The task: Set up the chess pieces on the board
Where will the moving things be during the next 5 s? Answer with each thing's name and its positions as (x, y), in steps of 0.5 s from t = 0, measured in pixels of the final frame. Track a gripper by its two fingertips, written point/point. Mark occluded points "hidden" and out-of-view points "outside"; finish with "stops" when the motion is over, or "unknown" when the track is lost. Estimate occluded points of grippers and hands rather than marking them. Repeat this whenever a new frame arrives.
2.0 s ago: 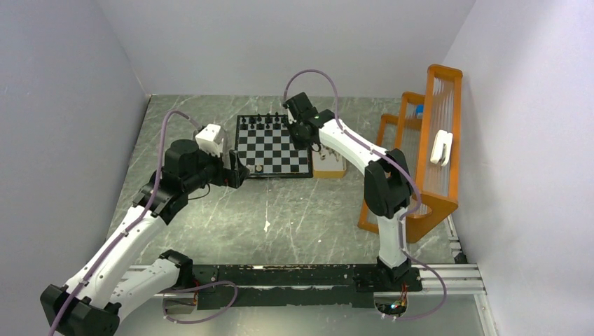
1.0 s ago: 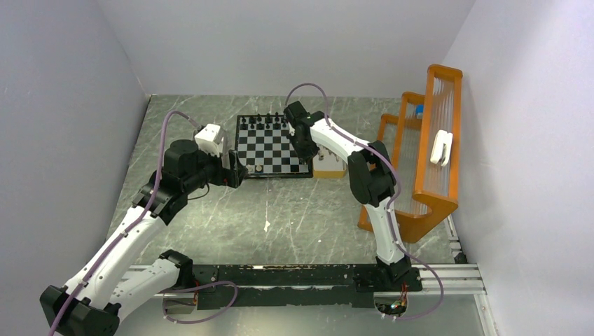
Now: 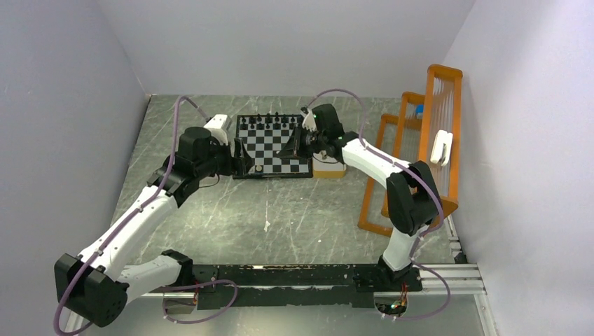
robot's left gripper: (235, 159)/(254, 162) (261, 146)/(272, 151) (256, 145)/(271, 150) (251, 154)/(266, 154) (240, 167)/(255, 169) (235, 175)/(250, 178) stops
robot's right gripper: (278, 156)/(280, 157) (270, 142)/(270, 144) (270, 146)/(270, 147) (278, 155)/(279, 156) (304, 167)/(306, 166) (307, 170)/(309, 168) (307, 169)/(310, 168) (299, 164)/(300, 163) (295, 160)/(297, 159) (304, 158)/(306, 157) (304, 160)/(306, 160)

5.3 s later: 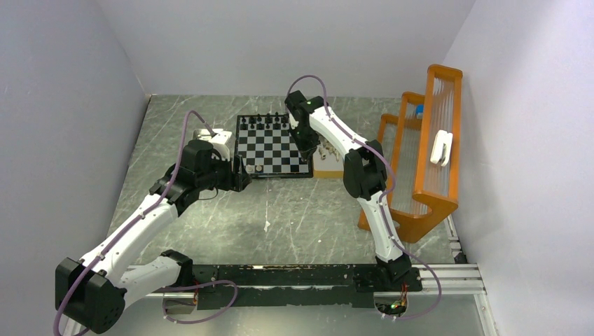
robot's left gripper: (235, 175)/(251, 179) (235, 175)/(251, 179) (235, 175)/(251, 179) (235, 175)/(251, 179) (240, 171)/(253, 172) (262, 151)/(273, 151) (267, 157)/(276, 154) (272, 163)/(280, 158) (270, 158)/(277, 152) stops
robot's right gripper: (304, 160)/(307, 159) (304, 161)/(307, 161) (303, 163)/(306, 162) (302, 163)/(304, 162) (294, 160)/(295, 159) (278, 165)/(280, 164) (275, 162)/(276, 161) (276, 159)/(277, 159) (274, 159)/(275, 158) stops

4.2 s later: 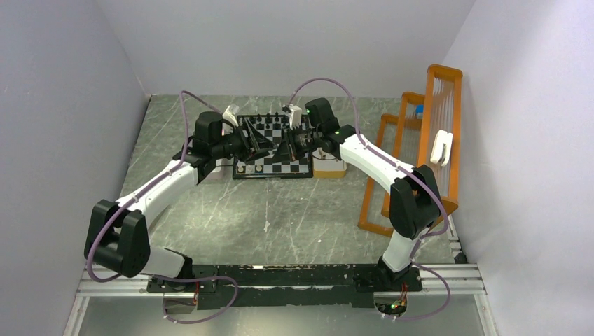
white pawn: (271, 153) (270, 155) (270, 156) (271, 156) (270, 158) (270, 157) hidden (299, 159) stops
robot's left gripper: (269, 153)/(276, 146) (268, 154)/(276, 147) (270, 153)/(275, 149) (272, 155)/(273, 153) (271, 156)/(272, 154) (267, 158)/(272, 152) (242, 149)/(262, 141) (231, 162)/(253, 163) stops
robot's right gripper: (273, 161)/(274, 160) (272, 158)/(273, 158) (271, 157)/(273, 157) (273, 160)/(275, 160) (273, 158)/(275, 157) (274, 158)/(276, 158) (285, 151)/(286, 150) (298, 158)/(300, 157) (306, 159)/(308, 159) stops

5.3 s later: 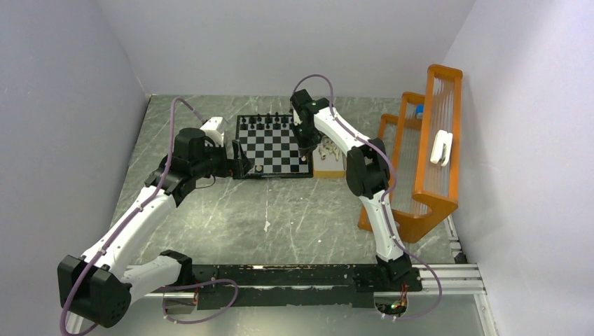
tall white chess piece: (322, 154) (322, 154) (322, 154) (322, 154) (322, 154) (322, 154) (322, 154) hidden hidden hidden (295, 147)
robot's left gripper: (229, 162)/(252, 164) (229, 162)/(252, 164) (229, 162)/(252, 164) (229, 162)/(252, 164) (229, 163)/(252, 165) (236, 173)/(258, 176) (235, 170)/(256, 175) (234, 169)/(256, 175) (233, 168)/(255, 174) (244, 170)/(262, 172) (262, 156)/(275, 154)
robot's right gripper: (302, 156)/(305, 156) (302, 157)/(304, 156) (302, 157)/(304, 157) (301, 158)/(306, 157) (298, 144)/(303, 143) (319, 132)/(325, 132) (321, 146)/(327, 145) (321, 157)/(328, 155) (322, 157)/(327, 156) (322, 145)/(327, 144) (289, 156)/(293, 153)

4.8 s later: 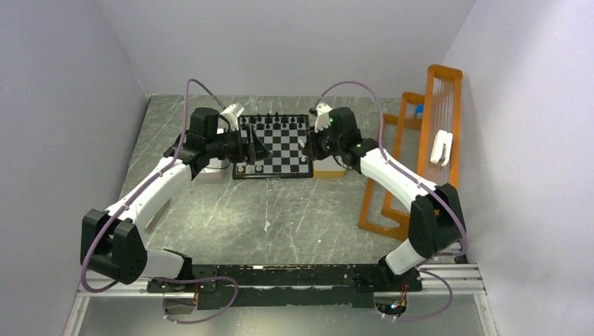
tall white chess piece: (302, 145) (283, 151) (278, 154) (278, 153) hidden hidden hidden hidden hidden hidden hidden
robot's left gripper: (257, 156)/(271, 155) (269, 154)/(280, 150) (274, 151)/(279, 149) (276, 151)/(277, 150) (283, 151)/(286, 151) (280, 152)/(283, 152) (266, 160)/(269, 161) (269, 161)/(272, 161) stops
robot's right gripper: (303, 152)/(307, 150) (281, 157)/(284, 154) (278, 159)/(281, 156) (278, 160)/(282, 157) (278, 163)/(295, 152) (294, 166)/(317, 155) (304, 155)/(329, 143) (308, 154)/(334, 142) (311, 152)/(337, 139) stops

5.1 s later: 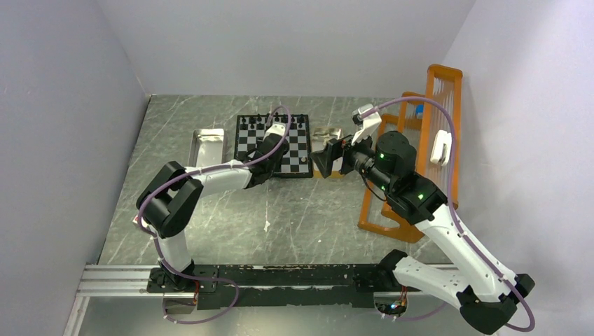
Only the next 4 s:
robot's left gripper: (267, 157)/(277, 159) (261, 137)/(284, 140) (235, 136)/(259, 142) (238, 167)/(259, 176) (235, 164)/(256, 174) (233, 163)/(254, 173) stops
robot's right gripper: (311, 153)/(338, 140) (317, 147)/(346, 141) (306, 154)/(334, 149) (316, 147)/(330, 144) (325, 141)/(331, 140) (328, 141)/(332, 140) stops

